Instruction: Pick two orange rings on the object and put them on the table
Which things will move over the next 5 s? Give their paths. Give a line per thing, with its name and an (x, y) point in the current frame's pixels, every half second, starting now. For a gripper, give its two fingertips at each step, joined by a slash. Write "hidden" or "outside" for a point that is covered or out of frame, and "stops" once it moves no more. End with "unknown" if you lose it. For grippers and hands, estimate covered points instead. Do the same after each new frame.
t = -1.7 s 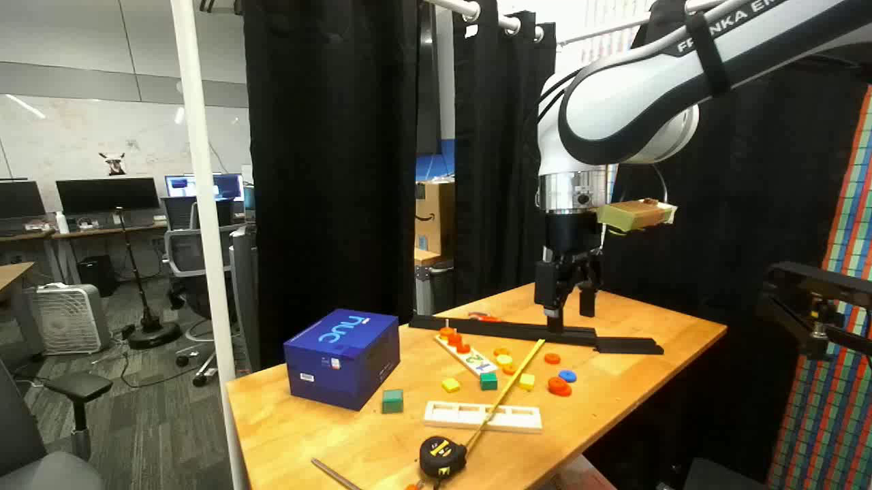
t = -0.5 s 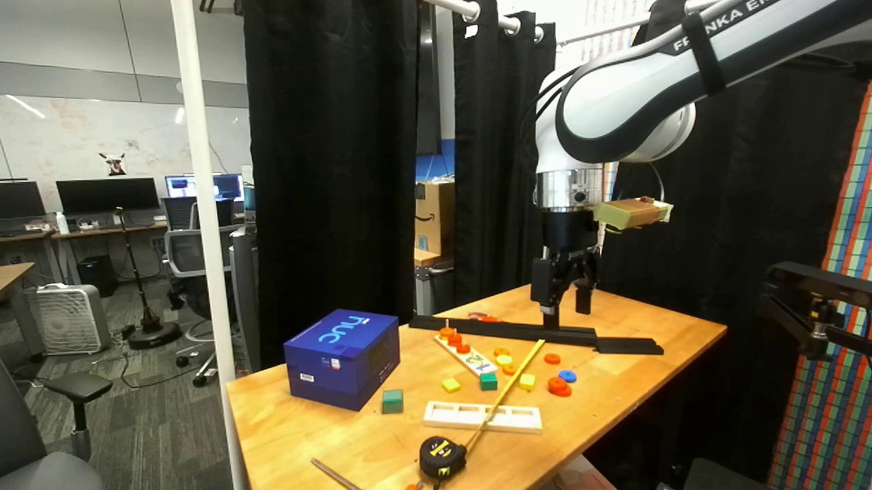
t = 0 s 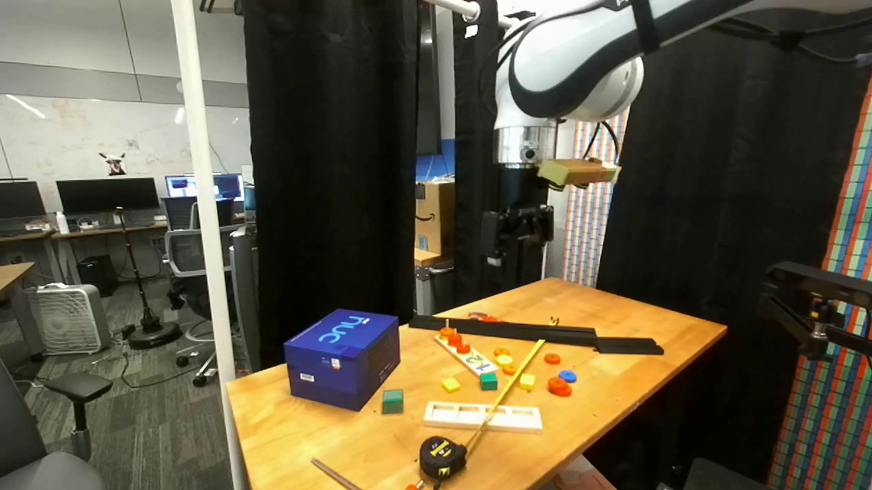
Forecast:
gripper: (533, 267)/(500, 279) (480, 239)/(443, 246) (472, 260)/(440, 270) (471, 285)/(442, 297) (471, 305)/(444, 315) (467, 318)/(440, 327) (471, 328)/(444, 337) stops

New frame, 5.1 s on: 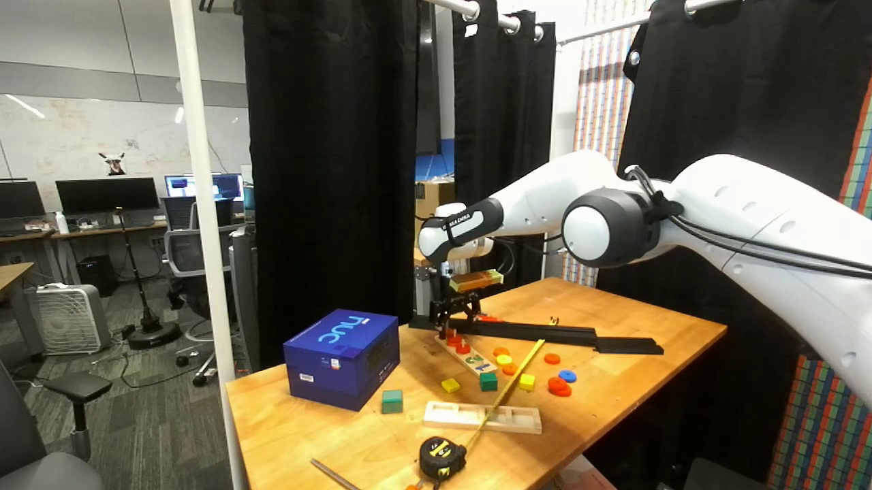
orange ring: (455, 338) (455, 338) (459, 337) (459, 335) (458, 324) (465, 314) (482, 325) (498, 336) (505, 342) stops
gripper: (471, 330)/(445, 338) (467, 332)/(448, 338) (462, 334)/(452, 337) (462, 332)/(451, 335) (460, 321)/(450, 324) (469, 308)/(458, 311) (489, 318)/(479, 321) (506, 336)/(495, 338) (510, 340)/(497, 343) (517, 328)/(490, 333) (511, 311)/(484, 315)

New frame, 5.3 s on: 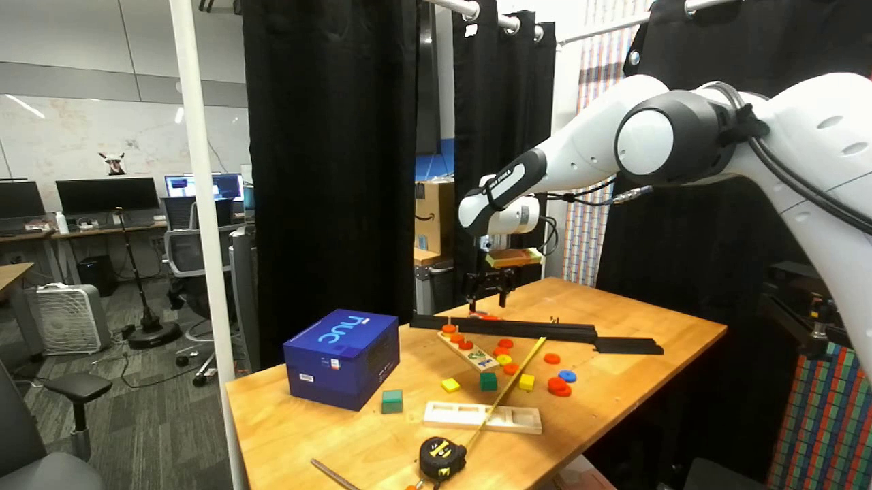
gripper: (502, 306)/(475, 311) (488, 307)/(461, 312) (480, 309)/(453, 315) (475, 316)/(449, 323) (473, 322)/(447, 330) (472, 328)/(447, 336) stops

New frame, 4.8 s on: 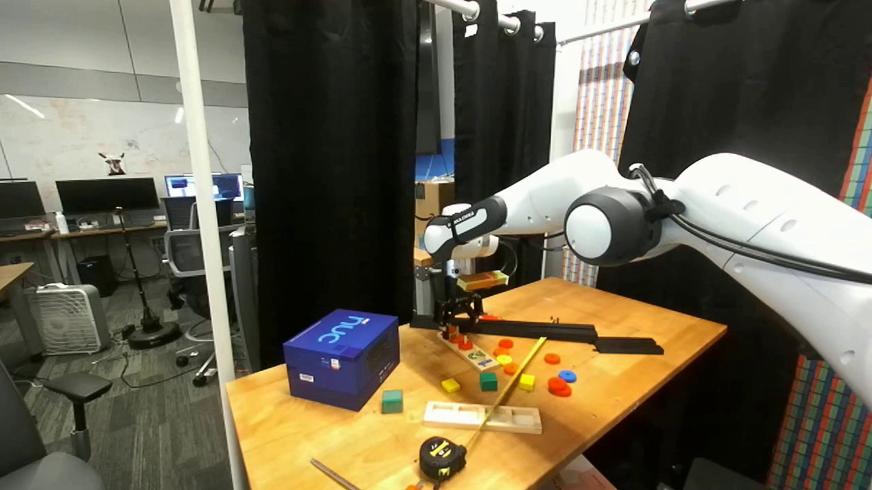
orange ring: (458, 339) (458, 339) (458, 339) (458, 338) (459, 331) (465, 316) (476, 298) (495, 297) (514, 318) (523, 331) (527, 338)
gripper: (473, 331)/(448, 339) (471, 331)/(447, 339) (464, 335)/(452, 339) (463, 334)/(452, 338) (464, 328)/(454, 332) (466, 309)/(456, 312) (475, 289)/(465, 292) (501, 294)/(490, 297) (521, 316)/(509, 318) (530, 331)/(518, 333) (532, 336)/(520, 338)

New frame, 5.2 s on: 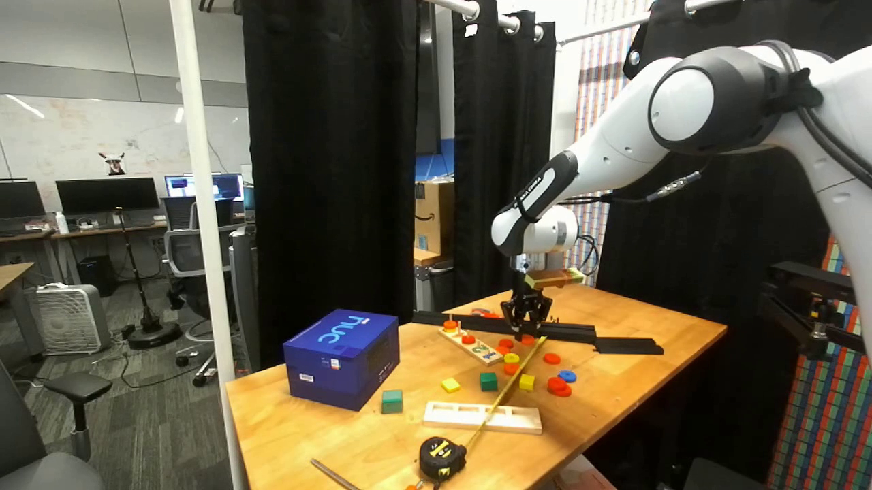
gripper: (533, 337)/(520, 340) (533, 343)/(521, 346) (533, 343)/(521, 345) (534, 338)/(520, 341) (540, 331)/(513, 336) (542, 293)/(515, 297) (554, 252)/(526, 255) (563, 242)/(534, 247) (584, 262)/(549, 271) (611, 271)/(572, 281) (626, 279)/(589, 290)

